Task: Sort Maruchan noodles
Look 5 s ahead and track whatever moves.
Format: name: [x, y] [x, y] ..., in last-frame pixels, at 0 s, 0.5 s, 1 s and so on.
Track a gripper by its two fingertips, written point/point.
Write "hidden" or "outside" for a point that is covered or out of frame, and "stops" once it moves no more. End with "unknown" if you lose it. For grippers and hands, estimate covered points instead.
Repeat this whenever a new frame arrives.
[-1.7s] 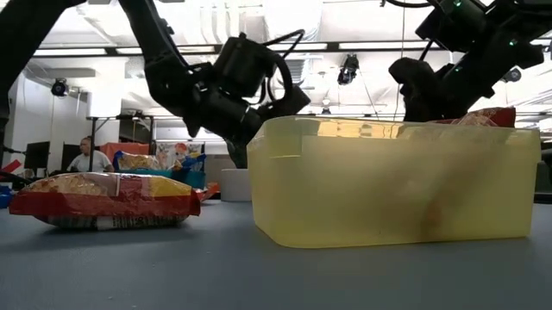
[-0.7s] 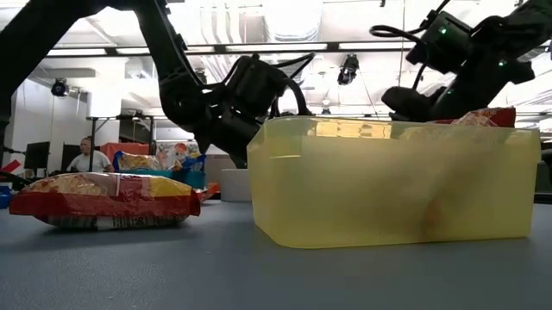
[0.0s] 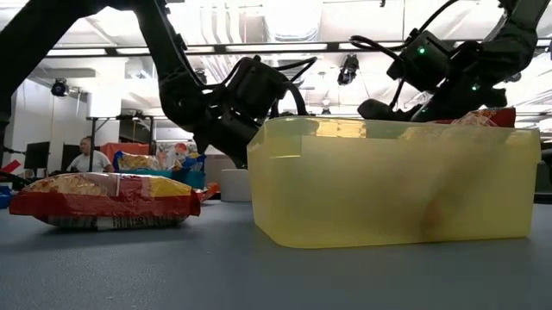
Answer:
dark red ramen packet: hidden hidden hidden hidden hidden [309, 67] [365, 22] [422, 18] [448, 46] [379, 36] [384, 4]
robot's left gripper: [333, 197]/[333, 197] [333, 196]/[333, 196] [329, 168]/[329, 168] [308, 99]/[308, 99] [267, 26]/[267, 26] [242, 26]/[242, 26] [234, 30]/[234, 29] [239, 35]/[239, 35] [239, 36]/[239, 36] [240, 33]/[240, 33] outside
robot's right gripper: [353, 177]/[379, 199] [351, 185]/[369, 202] [350, 181]/[363, 193] [344, 173]/[356, 186] [336, 160]/[345, 172] [301, 81]/[306, 98] outside/[347, 22] outside/[439, 9] [407, 31]/[425, 55] [343, 29]/[356, 43] outside

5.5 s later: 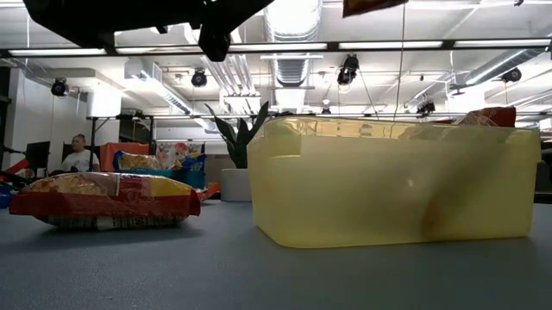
dark red ramen packet: [384, 0] [388, 0] [378, 0] [359, 0] [351, 0] [371, 10] [360, 21] [342, 28] [341, 26] [340, 24] [351, 26]
robot's left gripper: outside [273, 0]/outside outside outside outside outside [324, 20]/[322, 13] [320, 20]/[319, 13] [321, 23]/[320, 17] [322, 19]/[320, 9] [266, 32]/[263, 26]

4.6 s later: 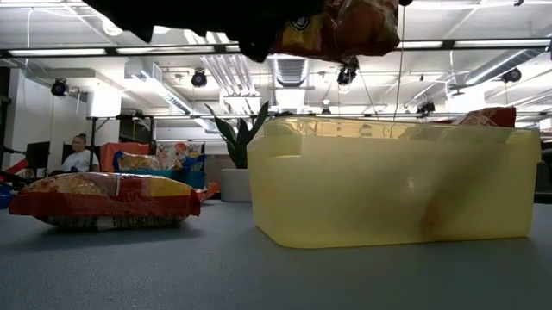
dark red ramen packet: [339, 21] [351, 34] [357, 71] [387, 99] [382, 143] [387, 150] [393, 157] [398, 163] stops
orange Maruchan ramen packet: [185, 194] [185, 194] [185, 194] [185, 194] [185, 194] [185, 194] [185, 194] [185, 194] [185, 194] [192, 194] [204, 195]
robot's left gripper: [317, 18]/[315, 6] [254, 35]/[251, 29] [229, 42]/[227, 37] [229, 42]/[227, 37] [231, 47]/[229, 43] [228, 53]/[225, 46] [210, 88]/[208, 82] [190, 109]/[196, 104] [168, 154]/[177, 157] [169, 190]/[171, 191] [213, 171]/[216, 170]
robot's right gripper: outside outside/[361, 4] [354, 41]/[365, 51] [374, 82]/[385, 89] [369, 77]/[396, 94] [405, 35]/[421, 52] [390, 50]/[388, 50] [356, 21]/[357, 23] [358, 6]/[359, 8] outside outside

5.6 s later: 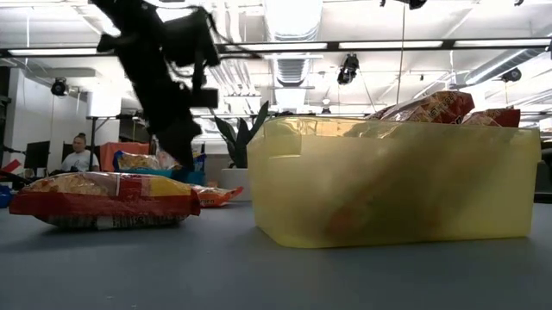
orange Maruchan ramen packet: [204, 195] [207, 196] [219, 199] stops
robot's left gripper: [190, 165]/[191, 166] [197, 184]/[199, 185] [241, 157]/[242, 156] [202, 179]/[202, 179] [204, 153]/[203, 154] [204, 152]/[203, 152] [197, 176]/[196, 177] [179, 194]/[178, 195] [201, 165]/[200, 166] [191, 195]/[190, 196] [187, 198]/[186, 199]
robot's right gripper: outside outside outside outside [326, 82]/[327, 82] [321, 124]/[322, 124] [297, 127]/[302, 132] [271, 139]/[294, 154] [269, 142]/[296, 161] [266, 148]/[293, 170] [263, 160]/[290, 181]

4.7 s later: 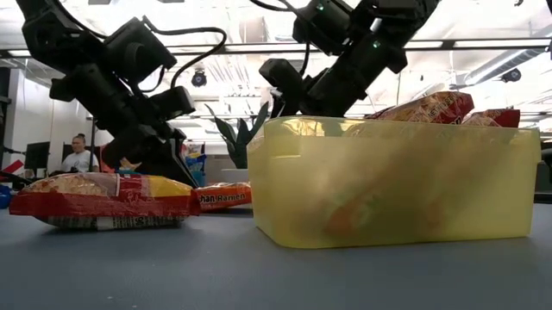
orange Maruchan ramen packet: [219, 197] [219, 196] [219, 195] [219, 195] [218, 191] [216, 190] [212, 190] [208, 189] [195, 189] [193, 172] [179, 165]
red and yellow ramen packet: [105, 201] [105, 201] [105, 201] [105, 201] [105, 201] [105, 201] [105, 201] [105, 201] [102, 201] [93, 201] [94, 201]
robot's left gripper: [188, 197]/[187, 199] [186, 200]/[185, 201] [186, 199]/[185, 200] [188, 197]/[187, 198] [191, 191]/[190, 192] [189, 189]/[188, 190] [186, 190]/[185, 191] [191, 184]/[189, 185] [197, 135]/[196, 135] [173, 139]/[172, 138] [181, 139]/[180, 137]
robot's right gripper: [263, 148]/[289, 171] [251, 176]/[278, 198] [229, 167]/[252, 190] [230, 176]/[245, 190] [232, 177]/[240, 184] [226, 170]/[235, 181] [214, 153]/[229, 176] [214, 163]/[228, 181] [224, 171]/[225, 173] [222, 140]/[222, 140] [196, 131]/[196, 131]

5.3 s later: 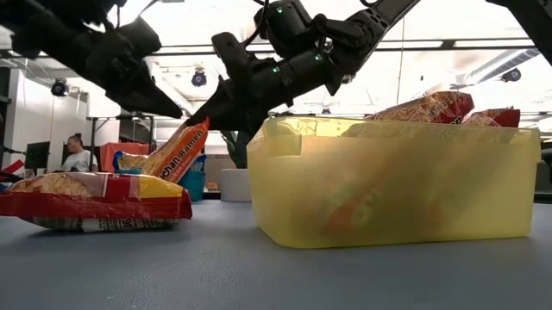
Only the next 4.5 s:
robot's left gripper: [181, 116]/[180, 114] [179, 110]/[176, 110] [178, 124]/[171, 122] [180, 130]/[174, 125] [182, 133]/[178, 130] [176, 138]/[174, 136] [177, 135]/[175, 133] [178, 134]/[176, 132] [180, 132]/[177, 130] [180, 131]/[178, 128]
robot's right gripper: [191, 123]/[191, 123] [187, 118]/[187, 118] [186, 116]/[186, 117] [183, 114]/[183, 114] [186, 120]/[186, 120] [187, 119]/[198, 136] [168, 131]/[188, 158] [160, 139]/[177, 159] [160, 138]/[177, 159] [158, 134]/[175, 156]

